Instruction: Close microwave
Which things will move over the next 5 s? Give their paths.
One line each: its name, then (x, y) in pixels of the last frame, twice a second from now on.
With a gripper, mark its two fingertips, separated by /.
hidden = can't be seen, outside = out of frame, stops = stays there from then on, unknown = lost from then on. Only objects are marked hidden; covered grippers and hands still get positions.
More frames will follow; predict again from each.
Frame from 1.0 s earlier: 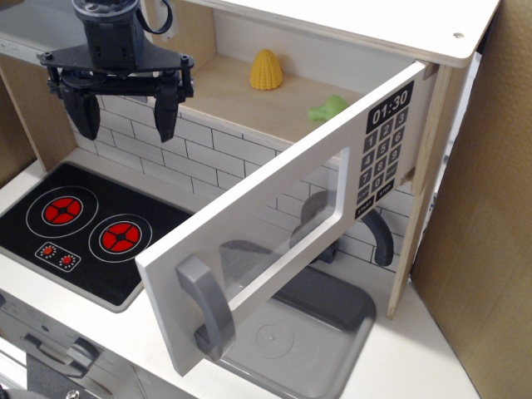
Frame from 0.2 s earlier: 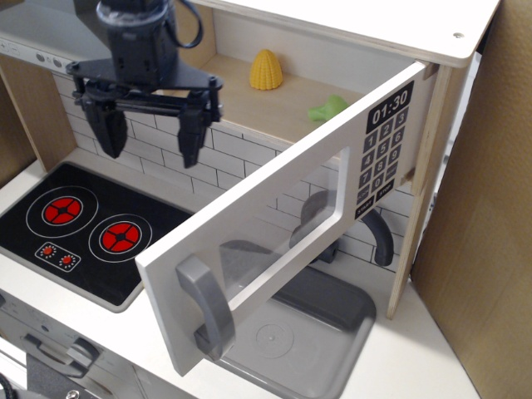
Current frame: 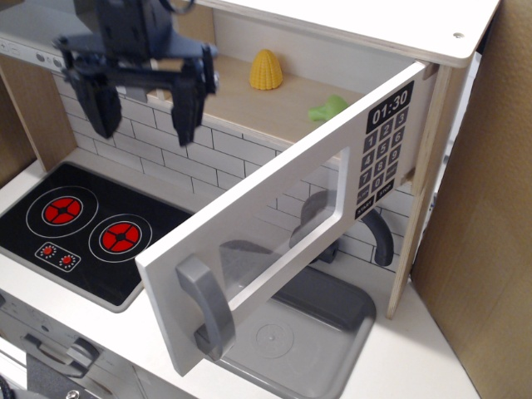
white microwave door: (293, 211) (293, 211) (293, 211) (289, 207) (269, 185) (264, 177) (264, 177) (264, 177) (260, 168) (259, 139) (263, 110)
black robot gripper: (107, 138)/(185, 145) (154, 122)/(229, 135) (207, 165)/(279, 188) (213, 173)/(285, 204) (186, 130)/(258, 159) (163, 106)/(241, 126) (195, 190)/(291, 204) (206, 273)/(290, 285) (187, 265)/(261, 273) (179, 208)/(248, 216) (180, 154)/(244, 160)

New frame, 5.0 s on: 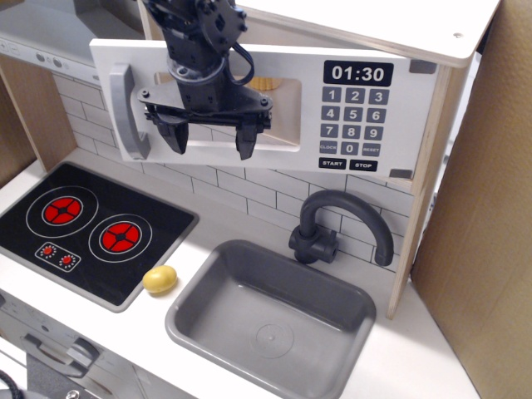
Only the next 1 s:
white microwave door: (263, 110) (270, 97) (277, 86)
black robot gripper: (180, 154)/(244, 160) (187, 136)/(249, 140) (192, 126)/(252, 126)

